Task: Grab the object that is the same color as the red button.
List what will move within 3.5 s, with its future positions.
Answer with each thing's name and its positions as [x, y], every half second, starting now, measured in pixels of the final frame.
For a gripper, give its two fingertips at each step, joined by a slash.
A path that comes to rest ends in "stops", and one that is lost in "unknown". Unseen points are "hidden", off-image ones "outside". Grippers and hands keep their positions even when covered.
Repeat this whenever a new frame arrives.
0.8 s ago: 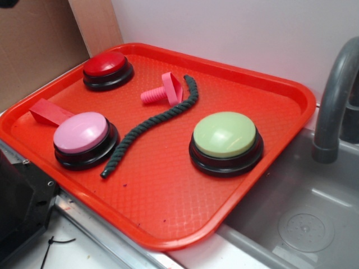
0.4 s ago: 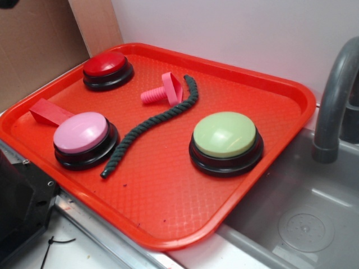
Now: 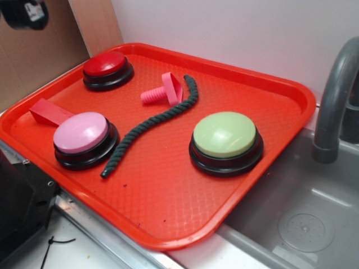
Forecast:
red triangular block: [51, 114] [51, 114] [51, 114] [52, 113] [53, 112] [67, 88] [81, 65] [95, 42]
robot's right gripper: outside/[24, 22] outside/[48, 48] [12, 109]/[54, 87] [22, 126]/[55, 103] [32, 121]/[62, 99] [37, 118]/[59, 101] [47, 106]/[74, 94] [80, 60]/[111, 53]

